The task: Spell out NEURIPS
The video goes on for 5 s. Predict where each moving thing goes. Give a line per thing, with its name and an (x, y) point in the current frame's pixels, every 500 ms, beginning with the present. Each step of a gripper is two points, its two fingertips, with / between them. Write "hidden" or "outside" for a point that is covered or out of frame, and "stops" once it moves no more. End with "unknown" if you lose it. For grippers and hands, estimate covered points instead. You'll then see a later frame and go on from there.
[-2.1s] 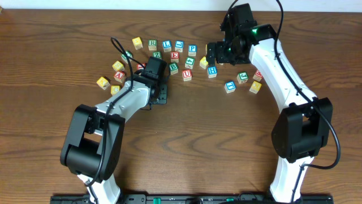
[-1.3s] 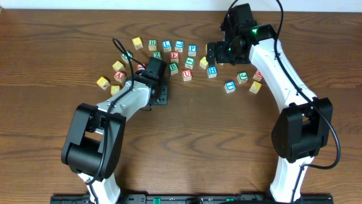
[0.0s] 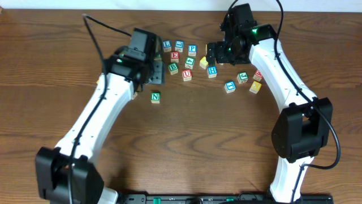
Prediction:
robot's left gripper: (142, 70)/(160, 71) (118, 63)/(139, 61) (114, 63)/(135, 61) (111, 60)/(131, 56) (111, 59)/(131, 56) (111, 59)/(131, 56) (111, 59)/(131, 56) (111, 59)/(131, 56) (111, 56)/(132, 53) (111, 56)/(132, 52) (126, 49)/(145, 46)
robot's right gripper: (207, 58)/(233, 58) (207, 59)/(233, 59) (204, 61)/(228, 60) (206, 57)/(228, 57) (213, 40)/(238, 40) (218, 38)/(245, 38) (218, 39)/(245, 40) (216, 41)/(244, 42) (216, 40)/(244, 41) (211, 40)/(239, 40) (209, 39)/(238, 39)

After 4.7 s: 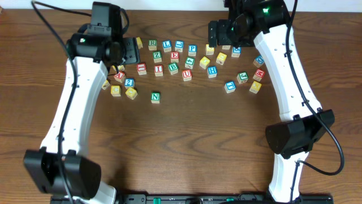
red E block: (175, 57) (175, 57) (175, 57) (175, 57) (175, 57) (175, 57) hidden hidden (159, 57) (165, 81) (167, 97)
robot's left gripper: (114, 55)/(134, 52) (138, 42)/(157, 40) (164, 44)/(181, 43) (163, 50)/(178, 49) (163, 50)/(178, 48) (165, 55)/(179, 54) (169, 56)/(177, 55) (170, 48)/(177, 47) (155, 45)/(164, 45) (162, 80)/(170, 80) (163, 96)/(170, 96)
robot's right gripper: (209, 40)/(237, 40) (211, 38)/(240, 38) (230, 35)/(260, 38) stops

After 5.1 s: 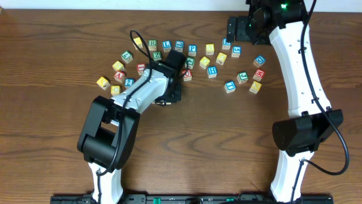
robot's left gripper: (164, 98)/(170, 98) (163, 98)/(172, 98) (164, 97)/(172, 97) (162, 95)/(171, 95) (163, 94)/(171, 94) (164, 81)/(173, 81) (142, 58)/(152, 57) (125, 58)/(135, 56) stops

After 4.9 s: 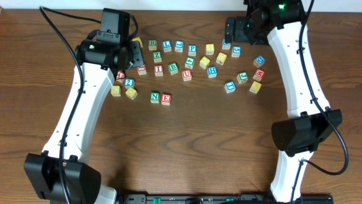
robot's left gripper: (125, 57)/(135, 55) (125, 53)/(136, 51) (129, 53)/(140, 51) (129, 51)/(141, 48) (143, 52)/(154, 50) (150, 55)/(162, 53) (113, 59)/(125, 56) (106, 62)/(121, 57) stops
robot's right gripper: (228, 36)/(258, 38) (228, 36)/(258, 38) (228, 36)/(258, 38) (228, 36)/(258, 38) (227, 35)/(257, 37) (225, 31)/(255, 33) (195, 48)/(216, 48) (179, 70)/(194, 68) (182, 72)/(192, 71) (183, 73)/(190, 72) (188, 79)/(192, 78)

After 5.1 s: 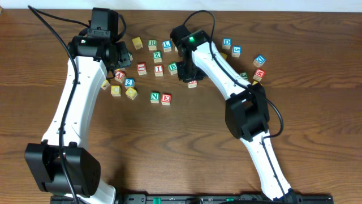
red U block: (192, 82) (184, 95) (180, 99) (178, 99) (178, 99) (179, 99) (179, 99) (178, 95) (177, 95) (180, 97) (180, 97)
robot's right gripper: (189, 80)/(194, 80) (181, 94)/(186, 93) (178, 98)/(182, 98) (176, 97)/(181, 98) (175, 98)/(181, 98) (172, 99)/(182, 99) (175, 97)/(183, 97) (173, 93)/(181, 92) (175, 93)/(180, 93) (173, 95)/(184, 95) (174, 99)/(186, 99)

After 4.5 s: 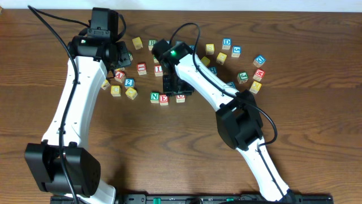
red U block: (180, 97) (180, 97) (180, 97) (180, 97) (180, 97) (180, 97) (180, 97) (179, 98) (174, 100) (168, 100) (166, 100)
robot's right gripper: (173, 95)/(184, 95) (174, 99)/(186, 99) (174, 91)/(187, 90) (186, 84)/(195, 84) (196, 95)/(198, 95) (195, 94)/(195, 94) (190, 96)/(190, 96) (186, 97)/(186, 97) (179, 98)/(179, 98) (173, 98)/(176, 98) (178, 96)/(183, 96)

